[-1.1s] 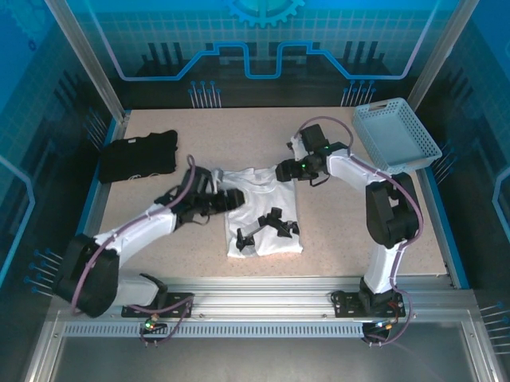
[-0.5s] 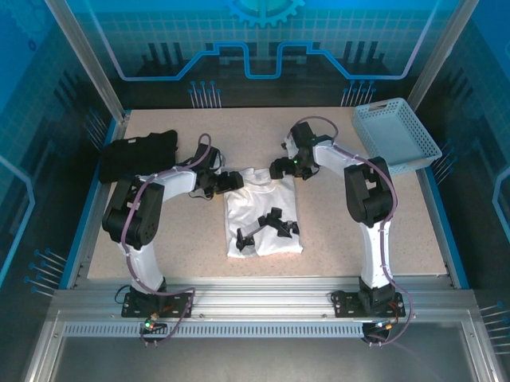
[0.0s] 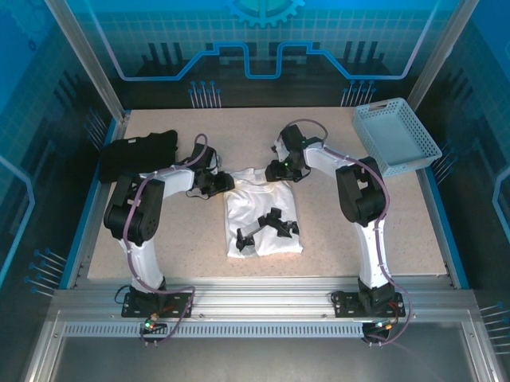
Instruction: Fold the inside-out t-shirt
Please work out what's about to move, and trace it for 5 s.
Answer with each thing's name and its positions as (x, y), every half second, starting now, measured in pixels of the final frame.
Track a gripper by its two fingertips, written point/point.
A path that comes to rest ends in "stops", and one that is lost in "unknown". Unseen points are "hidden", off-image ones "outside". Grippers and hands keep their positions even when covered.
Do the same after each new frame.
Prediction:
white printed t-shirt: (261, 213) (262, 210) (264, 167) (271, 162) (278, 192) (278, 192) (278, 192) (279, 192) (280, 191) (266, 185) (207, 152)
robot's left gripper: (225, 191)/(233, 188) (235, 186)/(235, 186) (234, 154)/(235, 154) (230, 128)/(230, 128) (249, 195)/(249, 195) (247, 186)/(248, 186) (235, 188)/(246, 184) (241, 200)/(256, 195) (257, 200)/(264, 198) (246, 191)/(248, 191) (206, 144)/(208, 145)
robot's right gripper: (269, 180)/(278, 179) (269, 179)/(271, 180) (277, 146)/(279, 146) (285, 121)/(287, 121) (296, 182)/(297, 182) (293, 175)/(295, 175) (297, 175)/(310, 176) (298, 185)/(314, 187) (295, 193)/(307, 196) (299, 180)/(315, 181) (297, 175)/(314, 175)

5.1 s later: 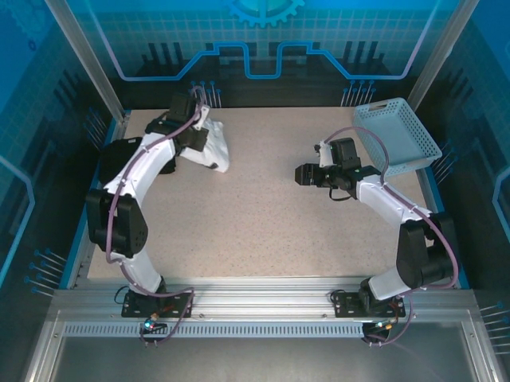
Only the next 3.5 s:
white printed t-shirt: (194, 144) (160, 145) (135, 146) (134, 149) (141, 151) stops
robot's left gripper: (196, 137)/(198, 138) (160, 129)/(162, 129) (120, 135)/(128, 137) (106, 139)/(134, 137) (150, 194)/(174, 182) (149, 194)/(175, 185) (163, 183)/(189, 180) (163, 180)/(189, 178)
robot's right gripper: (297, 175)/(313, 176) (297, 174)/(313, 175) (296, 175)/(313, 176) (303, 175)/(321, 175) (334, 176)/(365, 176) (342, 183)/(371, 184) (334, 182)/(362, 180) (334, 180)/(361, 178)

